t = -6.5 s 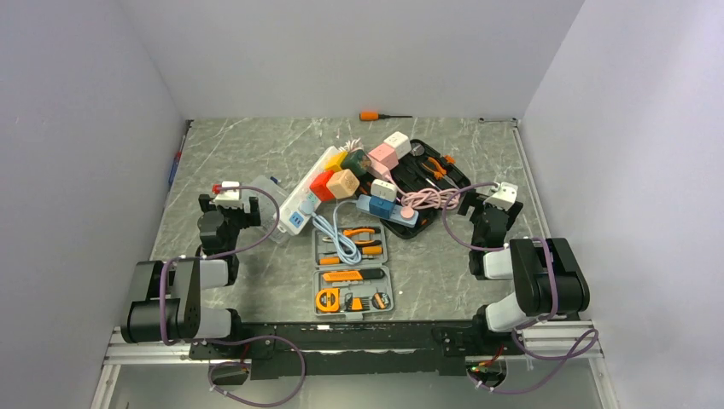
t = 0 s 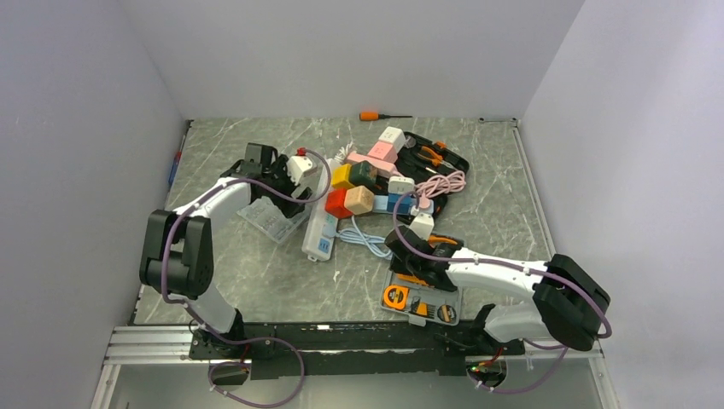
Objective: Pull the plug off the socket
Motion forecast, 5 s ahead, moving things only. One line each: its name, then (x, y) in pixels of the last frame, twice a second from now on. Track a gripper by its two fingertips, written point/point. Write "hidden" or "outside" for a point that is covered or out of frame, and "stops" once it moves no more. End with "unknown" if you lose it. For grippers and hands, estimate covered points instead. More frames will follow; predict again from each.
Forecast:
white power strip: (324, 211) (322, 211) (321, 211) (319, 210) (317, 210) (316, 210) (314, 209) (313, 209) stops
round light blue plug: (330, 230) (329, 230) (327, 230) (326, 230) (324, 229) (323, 229) (322, 229) (320, 228) stops
red cube socket: (338, 203) (337, 203) (335, 203) (334, 203) (332, 202) (331, 202) (329, 202) (328, 202) stops
yellow cube socket: (343, 176) (341, 176) (339, 176) (338, 176) (336, 176) (334, 175) (333, 175) (331, 175) stops
pink power strip with cubes: (379, 154) (377, 153) (375, 153) (373, 153) (371, 152) (369, 152) (367, 152) (365, 152) (364, 151) stops
blue power strip with cubes: (402, 199) (400, 198) (399, 197) (398, 197) (396, 196) (395, 195) (394, 194) (393, 194) stops
coiled pink cable: (440, 186) (438, 185) (437, 184) (435, 182) (433, 181) (431, 179) (430, 178) (428, 177) (426, 175) stops
grey tool case: (424, 279) (429, 278) (434, 278) (439, 277) (443, 276) (448, 276) (453, 275) (458, 274) (463, 273) (467, 273) (472, 272)
clear plastic organizer box: (275, 214) (272, 213) (269, 213) (266, 213) (263, 212) (260, 212) (257, 212) (254, 211) (251, 211) (248, 211) (245, 211)
robot's left gripper: (288, 187)/(304, 209) (301, 187)/(312, 210) (266, 197)/(276, 214) (245, 192)/(262, 215) (249, 186)/(267, 211) (261, 188)/(278, 213) (275, 179)/(292, 204) (286, 172)/(303, 198) (285, 172)/(302, 197) (279, 175)/(297, 199) (316, 165)/(329, 194)
robot's right gripper: (395, 260)/(395, 261) (417, 259)/(417, 259) (395, 259)/(396, 259) (391, 276)/(392, 276) (430, 268)/(430, 269) (465, 258)/(466, 259) (481, 242)/(483, 244) (451, 224)/(451, 224) (458, 263)/(458, 264) (480, 261)/(480, 261) (467, 206)/(472, 211)

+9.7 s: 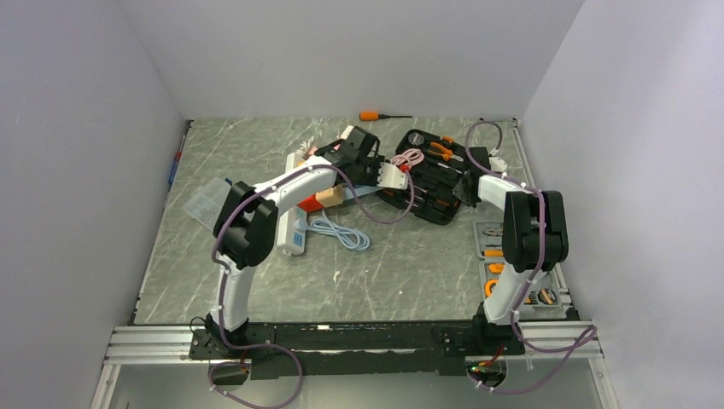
black tool case: (428, 176) (431, 174) (435, 171) (439, 169) (443, 167) (446, 164) (450, 162) (454, 159) (458, 157) (462, 155) (466, 153)
clear plastic organizer box: (217, 208) (219, 209) (221, 210) (223, 211) (225, 212) (227, 213) (229, 214) (231, 215) (233, 216) stops
robot's left gripper: (372, 172)/(371, 179) (369, 162)/(370, 193) (331, 148)/(340, 181) (298, 171)/(314, 197) (292, 179)/(308, 205) (291, 184)/(307, 210) (288, 180)/(305, 206) (284, 180)/(301, 206) (283, 184)/(300, 209) stops
robot's right gripper: (462, 198)/(465, 201) (481, 196)/(483, 198) (456, 176)/(461, 179) (411, 205)/(412, 206) (438, 189)/(439, 190) (446, 184)/(447, 185) (417, 136)/(418, 137) (394, 144)/(396, 145) (406, 146)/(411, 150) (414, 149)/(418, 152) (417, 154)/(420, 156)

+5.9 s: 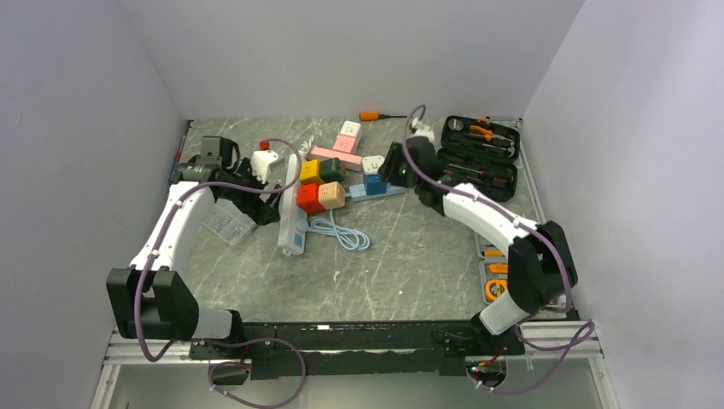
white power strip: (294, 204) (294, 204) (294, 204) (299, 209) (310, 221) (318, 234) stops
round light blue plug: (302, 225) (302, 225) (302, 225) (308, 229) (321, 240) (332, 253) stops
coiled light blue cable: (339, 235) (339, 235) (339, 235) (345, 241) (359, 255) (372, 265) stops
red cube socket: (310, 199) (310, 199) (310, 199) (314, 202) (323, 211) (332, 223) stops
beige cube socket: (331, 195) (331, 195) (331, 195) (335, 199) (344, 208) (352, 217) stops
yellow cube socket: (310, 173) (310, 173) (310, 173) (313, 176) (321, 186) (326, 198) stops
dark green cube socket: (331, 169) (331, 169) (331, 169) (335, 172) (342, 181) (347, 191) (348, 194) (348, 194) (348, 194) (345, 192) (343, 191)
pink power strip with cubes: (342, 148) (342, 148) (342, 148) (342, 149) (342, 154) (341, 162) stops
blue power strip with cubes: (377, 183) (377, 183) (377, 183) (378, 184) (383, 188) (389, 192) stops
robot's left gripper: (259, 199)/(279, 218) (245, 209)/(267, 223) (247, 220)/(269, 235) (252, 214)/(271, 238) (262, 211)/(270, 245) (291, 227)/(289, 252) (314, 256)/(304, 284) (330, 258)/(315, 282) (334, 256)/(322, 274) (328, 265)/(321, 274) (326, 266)/(321, 274)
robot's right gripper: (380, 171)/(393, 173) (339, 233)/(358, 227) (320, 233)/(338, 222) (336, 233)/(340, 231) (359, 249)/(361, 248) (366, 260)/(373, 257) (346, 249)/(354, 245) (352, 254)/(358, 250) (358, 258)/(364, 255) (358, 257)/(363, 254) (352, 261)/(368, 250)

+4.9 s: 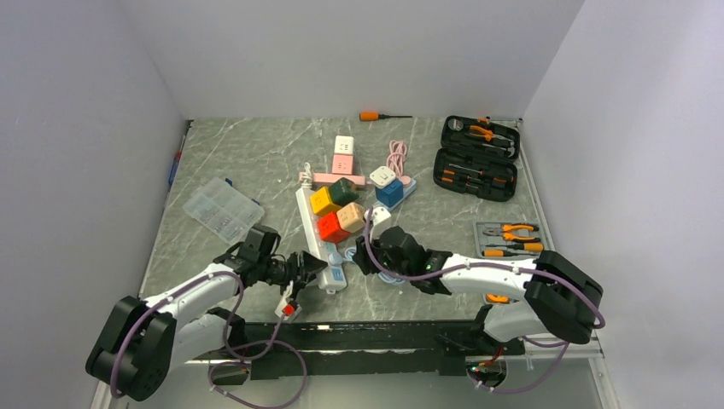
white power strip: (320, 240) (319, 238) (316, 238) (315, 235) (316, 234) (317, 234) (317, 237) (314, 238) (311, 238) (305, 231) (298, 225)
round light blue plug: (335, 259) (334, 257) hidden hidden hidden hidden hidden hidden hidden hidden (347, 279)
red cube socket: (331, 227) (331, 226) (331, 226) (329, 225) (334, 223) (335, 223) (332, 224) (328, 223) (322, 225) (319, 221) (313, 216)
beige cube socket: (352, 217) (353, 217) (354, 219) (352, 219) (356, 218) (358, 219) (352, 213) (349, 213) (344, 216) (339, 214) (334, 214)
yellow cube socket: (324, 201) (324, 200) (324, 200) (324, 199) (327, 199) (328, 200) (323, 200) (321, 198) (316, 200) (313, 195) (309, 190)
robot's left gripper: (326, 267)/(321, 274) (322, 263)/(318, 269) (315, 255)/(315, 255) (316, 251)/(305, 271) (327, 250)/(313, 273) (337, 253)/(324, 272) (330, 264)/(324, 272) (325, 263)/(319, 271) (318, 266)/(312, 274) (310, 249)/(304, 256) (305, 238)/(295, 257)
robot's right gripper: (353, 257)/(365, 250) (347, 265)/(365, 244) (339, 263)/(353, 241) (334, 258)/(342, 245) (337, 255)/(338, 254) (337, 256)/(338, 255) (340, 257)/(341, 255) (338, 253)/(339, 252) (346, 229)/(347, 227) (360, 263)/(361, 261) (378, 254)/(396, 247)

